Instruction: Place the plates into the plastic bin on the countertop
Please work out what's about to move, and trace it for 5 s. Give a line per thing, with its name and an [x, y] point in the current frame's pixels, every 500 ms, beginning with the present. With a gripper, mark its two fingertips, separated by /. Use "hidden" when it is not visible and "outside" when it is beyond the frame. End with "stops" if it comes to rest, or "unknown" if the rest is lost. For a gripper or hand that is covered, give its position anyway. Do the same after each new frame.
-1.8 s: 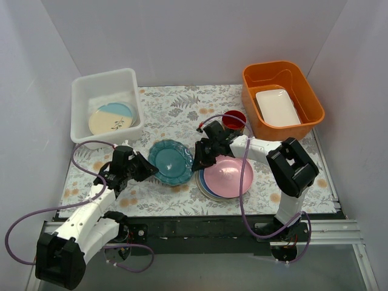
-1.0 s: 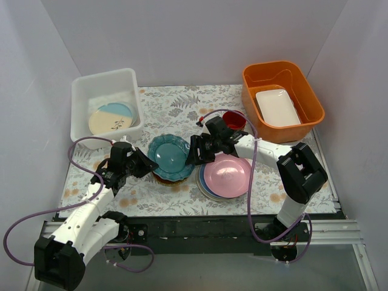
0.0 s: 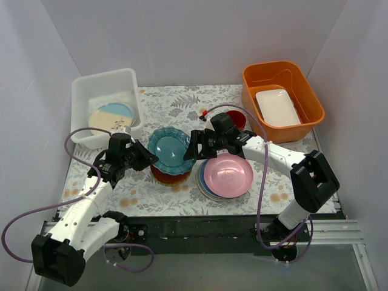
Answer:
teal scalloped plate: [172, 151] [172, 145] [172, 137] [161, 119] [145, 110] [127, 107] [115, 103] [112, 105] [113, 112] [114, 115] [114, 116]
robot's left gripper: [157, 159]/[158, 158] [157, 152]/[159, 151] [158, 143]/[160, 142] [146, 125]/[147, 124] [132, 119]/[133, 118] [115, 117]/[115, 116] [103, 114]/[104, 113] [102, 116]/[102, 115] [104, 124]/[105, 122] [105, 126]/[106, 124] [102, 127]/[106, 113]
robot's right gripper: [183, 158]/[195, 158] [183, 156]/[196, 156] [182, 150]/[194, 149] [181, 150]/[192, 150] [181, 152]/[192, 151] [180, 153]/[192, 153] [180, 154]/[192, 154] [181, 156]/[193, 155] [179, 154]/[190, 154] stops

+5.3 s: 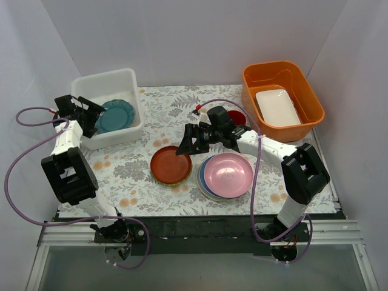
robot's left gripper: [96, 129]/[104, 110] [93, 129]/[102, 110] [98, 124]/[108, 105] [122, 132]/[134, 115] [131, 158]/[142, 142] [135, 163]/[148, 147] [148, 171]/[165, 160] [151, 173]/[168, 163] [149, 176]/[167, 166] [150, 177]/[166, 167] [155, 171]/[168, 162]
robot's right gripper: [176, 153]/[187, 153] [178, 155]/[189, 155] [178, 155]/[189, 155] [181, 158]/[194, 158] [182, 158]/[194, 158] [186, 161]/[197, 161] [190, 166]/[196, 166] [190, 167]/[195, 167] [192, 166]/[192, 166] stops

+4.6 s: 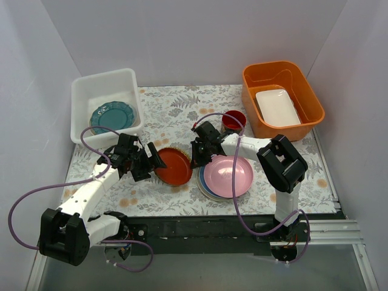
red-brown plate: [173, 167] [174, 166] [174, 166] [173, 165] [173, 162] [172, 159] [171, 156] [168, 155] [170, 138] [146, 113] [124, 104]
robot's left gripper: [151, 176]/[166, 166] [157, 171]/[170, 162] [166, 172]/[168, 171] [165, 173]/[167, 171] [164, 169]/[166, 168] [163, 163]/[165, 162] [162, 164]/[164, 162] [159, 165]/[162, 163] [162, 145]/[164, 144] [138, 121]/[140, 119] [119, 115]/[120, 112]
robot's right gripper: [191, 167]/[191, 167] [191, 167]/[191, 167] [192, 168]/[192, 168] [190, 168]/[191, 168] [182, 161]/[192, 161] [179, 156]/[192, 155] [178, 157]/[193, 157] [176, 154]/[190, 154] [180, 154]/[194, 154] [179, 152]/[193, 152] [180, 155]/[195, 155]

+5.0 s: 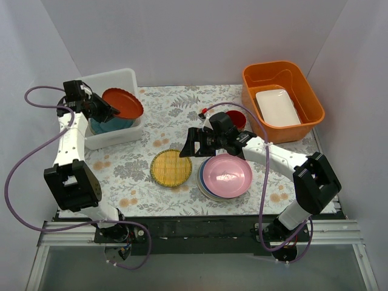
red-brown plate: [122, 104] [115, 98] [115, 107] [117, 113] [115, 114] [113, 118] stops
robot's left gripper: [118, 114]/[119, 111] [110, 108]/[111, 106] [111, 118]/[112, 115] [113, 122]/[114, 120] [107, 128]/[115, 116] [98, 131]/[111, 114] [94, 126]/[108, 109] [118, 125]/[133, 111] [147, 155]/[165, 145] [152, 173]/[170, 162] [153, 189]/[168, 173]
robot's right gripper: [180, 155]/[195, 155] [179, 155]/[193, 155] [180, 155]/[194, 156] [180, 155]/[194, 155] [180, 156]/[193, 156] [180, 156]/[193, 156] [179, 155]/[193, 156] [179, 156]/[192, 157] [178, 158]/[192, 159] [181, 162]/[194, 163] [182, 164]/[195, 165]

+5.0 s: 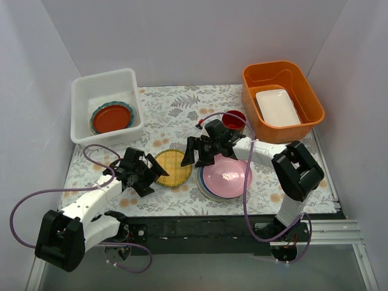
yellow woven plate: [171, 168] [171, 165] [170, 163] [170, 161] [168, 162] [167, 162] [166, 154] [168, 141] [168, 132] [153, 116] [138, 111]
robot's left gripper: [154, 190]/[168, 174] [157, 188]/[167, 172] [161, 182]/[165, 173] [165, 173]/[166, 172] [163, 175]/[164, 173] [161, 172]/[162, 171] [160, 164]/[161, 163] [162, 149]/[163, 148] [162, 143]/[163, 142] [147, 124]/[148, 123] [134, 118]/[135, 117]
robot's right gripper: [182, 164]/[195, 165] [183, 165]/[194, 166] [181, 163]/[190, 165] [179, 165]/[187, 166] [178, 165]/[186, 166] [178, 164]/[189, 165] [182, 150]/[196, 150] [201, 145]/[220, 143] [211, 146]/[231, 144] stops

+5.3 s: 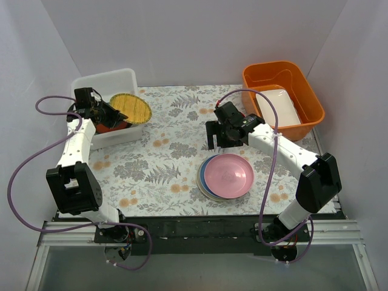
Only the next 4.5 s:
yellow woven plate: [130, 109] [118, 107] [113, 109] [114, 112] stops
robot's left gripper: [126, 118]/[126, 117] [113, 117]/[114, 116] [109, 117]/[110, 115] [110, 122]/[112, 119] [103, 129]/[112, 111] [99, 132]/[110, 114] [113, 125]/[127, 110] [153, 131]/[170, 121] [185, 163]/[204, 157] [199, 171]/[219, 166]
robot's right gripper: [210, 147]/[229, 145] [209, 149]/[227, 147] [209, 149]/[228, 147] [210, 148]/[228, 146] [209, 149]/[227, 147] [209, 148]/[228, 146] [210, 149]/[229, 147] [215, 148]/[234, 146] [230, 167]/[249, 164] [239, 167]/[259, 166]

